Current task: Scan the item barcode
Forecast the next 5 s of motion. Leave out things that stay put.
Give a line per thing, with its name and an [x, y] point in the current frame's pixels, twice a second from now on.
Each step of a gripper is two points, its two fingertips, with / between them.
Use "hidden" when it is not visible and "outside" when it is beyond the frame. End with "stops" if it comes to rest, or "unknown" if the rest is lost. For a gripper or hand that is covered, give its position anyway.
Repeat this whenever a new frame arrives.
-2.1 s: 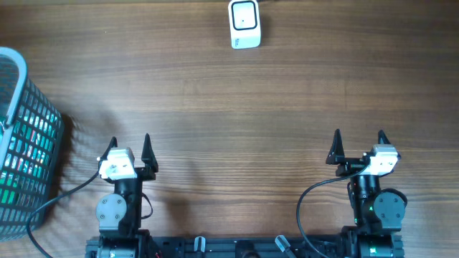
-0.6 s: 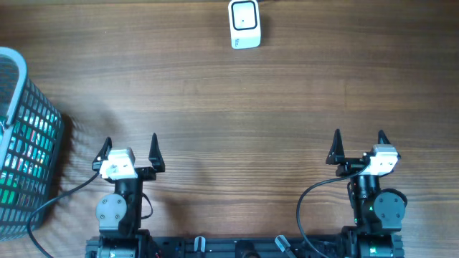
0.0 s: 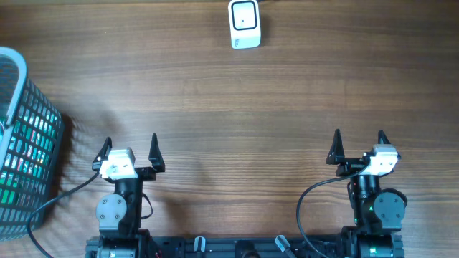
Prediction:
robot's left gripper: [113, 138]/[153, 135] [128, 140]/[163, 138] [152, 136]/[184, 142] [142, 118]/[166, 126] [16, 114]/[64, 89] outside/[36, 62] outside/[34, 60] outside outside outside outside

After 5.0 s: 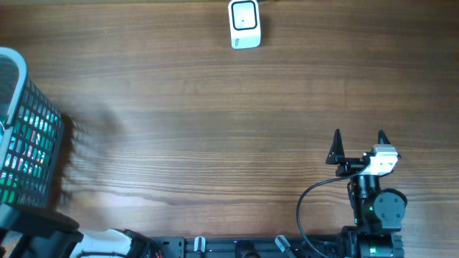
jar with green lid: [6, 189] [6, 189] [6, 189] hidden hidden hidden hidden [268, 135] hidden hidden [235, 108]
robot's left gripper: outside outside [2, 215]/[3, 177] [18, 215]/[20, 179] outside/[1, 176] outside [207, 78]/[231, 73] [249, 135]/[262, 149] [225, 93]/[236, 124] [222, 77]/[240, 115] outside

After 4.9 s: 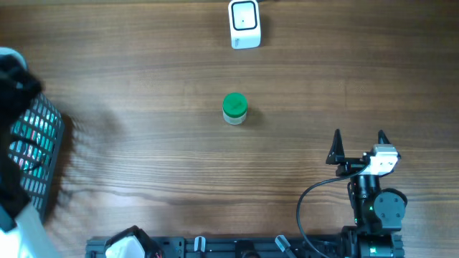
grey plastic basket: [24, 147] [24, 147] [24, 147] [24, 147] [26, 141] [28, 133] [30, 127] stops
green 3M gloves pack: [18, 147] [18, 147] [18, 147] [18, 147] [19, 140] [20, 132] [22, 125] [22, 125] [22, 125] [26, 112] [6, 82]
robot's left gripper: outside/[15, 61] outside outside outside [11, 123]/[11, 123] outside outside/[2, 117] outside/[4, 115] outside/[4, 101] [18, 103]/[18, 103] outside

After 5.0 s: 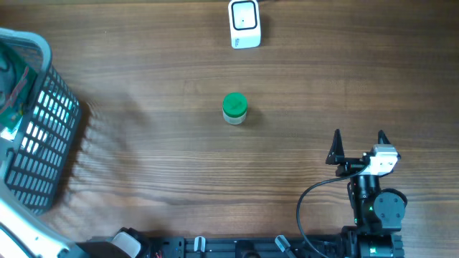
green 3M gloves pack: [6, 82] [188, 79] [272, 117] [275, 130] stops
white packet: [24, 133] hidden [24, 133] [24, 133] [24, 133] [24, 133] [24, 133] [24, 133] [16, 98] [66, 52] [207, 91]
robot's left gripper: outside [207, 64]/[207, 64] [283, 110]/[294, 112] [132, 43]/[178, 29] outside outside/[3, 116] [10, 147]/[35, 122] [25, 154]/[45, 134] [5, 128]/[13, 120] [88, 24]/[94, 21] [193, 101]/[202, 105]

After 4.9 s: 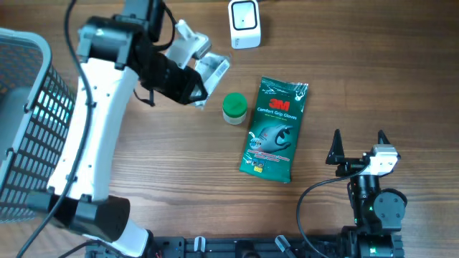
white packet: [209, 78] [198, 142] [193, 144] stops
light teal packet: [52, 108] [52, 108] hidden [52, 108] [52, 108] [50, 109] [41, 128] [37, 136] [36, 135] [99, 129] [161, 123]
robot's left gripper: [196, 91]/[205, 96] [189, 152]/[204, 155] [127, 57]/[171, 52] outside [45, 137]/[58, 106] [55, 117]/[55, 117] outside outside/[0, 90] [33, 158]/[47, 126] [20, 126]/[23, 121] [112, 31]/[118, 28]

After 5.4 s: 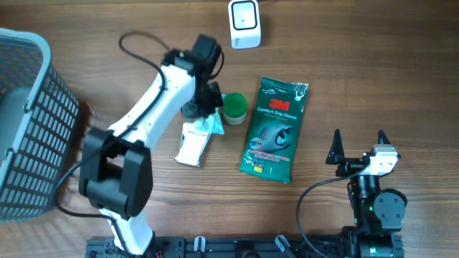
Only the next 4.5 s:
jar with green lid: [235, 108] [251, 102] stops
white packet: [193, 144] [196, 136] [196, 136] [196, 135] [196, 135] [196, 135] [196, 135] [196, 135] [196, 135] [199, 143]
light teal packet: [212, 118] [226, 127] [225, 125] stops
small red packet: hidden hidden hidden hidden hidden hidden hidden [76, 59] hidden [194, 109]
robot's left gripper: [208, 113]/[209, 113] [218, 140]/[246, 120] [11, 78]/[44, 32] outside outside outside [14, 147]/[14, 147] outside [184, 107]/[184, 107] [189, 105]/[218, 87]

